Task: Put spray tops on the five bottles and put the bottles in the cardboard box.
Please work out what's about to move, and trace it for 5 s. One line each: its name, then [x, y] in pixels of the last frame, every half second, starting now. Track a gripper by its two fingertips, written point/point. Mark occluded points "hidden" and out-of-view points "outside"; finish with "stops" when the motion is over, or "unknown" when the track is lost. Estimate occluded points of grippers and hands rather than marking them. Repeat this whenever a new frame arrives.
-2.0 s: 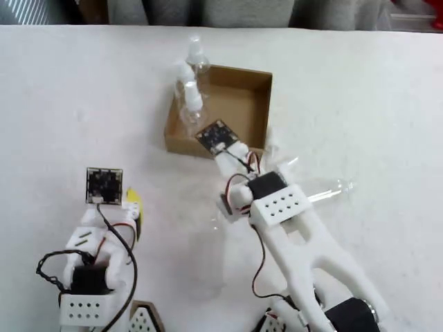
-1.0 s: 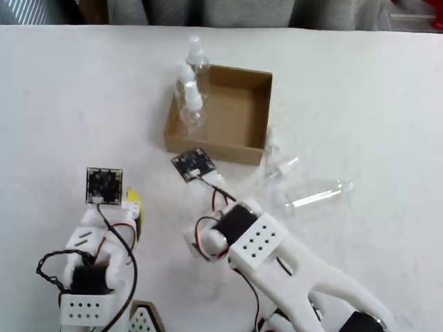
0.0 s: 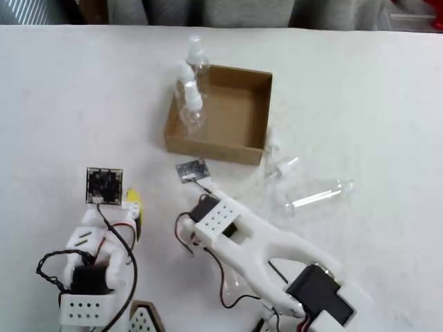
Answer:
clear plastic bottle: [224, 263] [226, 259] [253, 250] [333, 237] [356, 252] [357, 255] [355, 255] stops
left gripper: [124, 188]/[129, 188] [124, 188]/[129, 188] [124, 187]/[130, 187] [128, 180]/[137, 180] [169, 167]/[179, 168] [248, 168]/[258, 173] [281, 173]/[292, 186] [282, 167]/[295, 184] [284, 162]/[298, 182] [283, 158]/[296, 181] [284, 161]/[293, 176]
right gripper: [193, 255]/[230, 236] [194, 252]/[225, 234] [221, 243]/[254, 225] [302, 215]/[344, 215] [333, 238]/[376, 248] [334, 240]/[377, 251] [332, 241]/[375, 251] stops

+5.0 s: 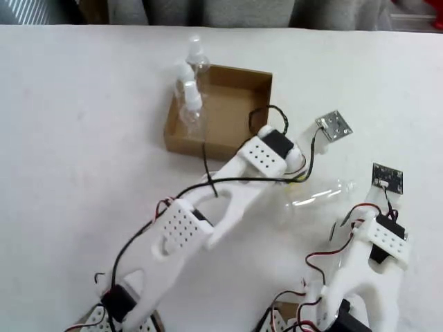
clear plastic bottle: [353, 255] [353, 255] [353, 255] [353, 255] [354, 254] [355, 252] [355, 252] [355, 252] [356, 251] [359, 247] [361, 246]
left gripper: [284, 161]/[293, 176] [284, 158]/[292, 172] [279, 151]/[288, 166] [238, 155]/[247, 171] [188, 178]/[198, 191] [160, 203]/[171, 214] [155, 208]/[165, 219] [155, 209]/[166, 220] [156, 214]/[167, 224] stops
right gripper: [331, 239]/[373, 250] [331, 239]/[373, 250] [331, 239]/[373, 250] [331, 239]/[373, 250] [332, 239]/[374, 250] [334, 237]/[376, 248] [335, 242]/[374, 253] [335, 247]/[373, 259] [336, 242]/[373, 258] [340, 238]/[375, 253] [342, 235]/[376, 251]

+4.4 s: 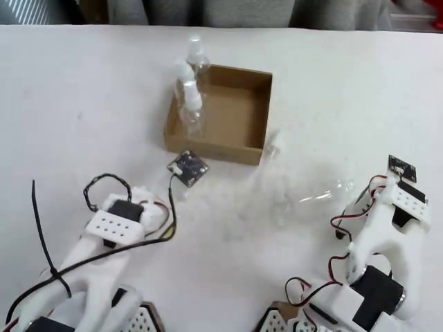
clear plastic bottle: [359, 247] [360, 246] [362, 245] [364, 244] [342, 223] [321, 201] [300, 168] [287, 111] [281, 127] [272, 147] [262, 156]
left gripper: [156, 216]/[166, 226] [156, 216]/[166, 226] [156, 216]/[166, 226] [156, 216]/[166, 226] [155, 215]/[165, 225] [154, 214]/[165, 224] [153, 213]/[164, 223] [152, 213]/[164, 223] [152, 213]/[163, 223] [157, 186]/[171, 195] [157, 120]/[179, 128]
right gripper: [339, 238]/[374, 253] [341, 236]/[376, 251] [343, 234]/[378, 249] [345, 232]/[379, 248] [319, 210]/[356, 218] [293, 188]/[332, 188] [269, 155]/[310, 149] [265, 99]/[303, 93] [262, 115]/[298, 110] [253, 136]/[288, 131] [243, 147]/[277, 142]

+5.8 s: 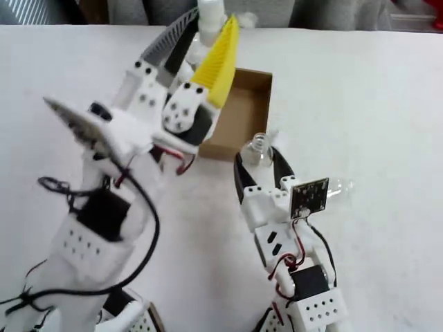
clear plastic bottle: [258, 160] [256, 161] [255, 162] [254, 163] [253, 163] [253, 163] [256, 162] [259, 161] [263, 161] [267, 161] [271, 162]
white spray top: [211, 21] [234, 34] [257, 47] [263, 70] [255, 99] [252, 113] [257, 120] [261, 125] [265, 127] [270, 132] [276, 137]
left gripper: [199, 8]/[234, 15] [223, 23]/[255, 29] [247, 39]/[276, 44] [256, 62]/[281, 68] [248, 92]/[271, 98] [245, 108]/[267, 113] [251, 114]/[272, 121] [255, 119]/[276, 127] [259, 120]/[280, 130] [264, 124]/[285, 135] [269, 127]/[293, 142]
right gripper: [237, 153]/[271, 147] [235, 154]/[269, 147] [233, 156]/[267, 148] [232, 156]/[267, 148] [231, 157]/[265, 148] [231, 157]/[266, 148] [235, 155]/[269, 149] [239, 155]/[273, 148] [243, 154]/[278, 148] [248, 155]/[284, 149] [252, 155]/[288, 149]

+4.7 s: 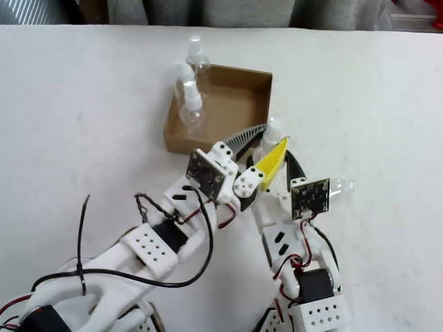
clear plastic bottle: [269, 162] [272, 163] [272, 163] [272, 163] [273, 161] [275, 145] [278, 129] [266, 106] [253, 83] [254, 75] [253, 75]
white spray top: [273, 134] [278, 138] [278, 138] [278, 138] [279, 137] [288, 125] [296, 113] [279, 85] [261, 56] [260, 47] [257, 48]
left gripper: [267, 125]/[287, 137] [271, 129]/[297, 146] [266, 132]/[290, 149] [242, 120]/[270, 138] [172, 127]/[179, 129] [144, 144]/[150, 145] [116, 160]/[120, 161] [117, 166]/[121, 167] [118, 172]/[122, 172] stops
right gripper: [250, 155]/[286, 149] [253, 154]/[289, 149] [253, 154]/[289, 149] [253, 154]/[287, 148] [253, 151]/[288, 145] [258, 135]/[298, 131] [262, 118]/[307, 117] [249, 94]/[288, 91] [237, 70]/[270, 65] [238, 63]/[269, 59] [238, 64]/[266, 62]

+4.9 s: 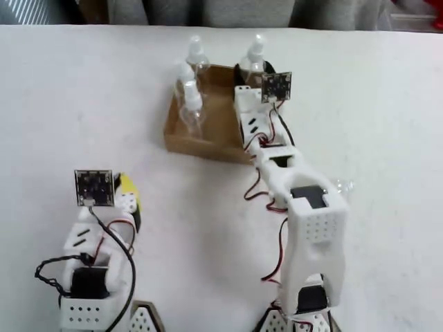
clear plastic bottle: [252, 75] [255, 77] [255, 78] [253, 78] [254, 76] [258, 82] stops
white spray top: [257, 48] [260, 51] [258, 52] [255, 51] [256, 49] [264, 58] stops
right gripper: [237, 64]/[266, 61] [241, 67]/[269, 64] [240, 67]/[268, 63] [239, 66]/[267, 62] [240, 66]/[270, 60] [245, 67]/[277, 64] [246, 64]/[281, 63] [245, 59]/[285, 60] [245, 55]/[289, 57] [248, 51]/[294, 52] [264, 47]/[316, 50]

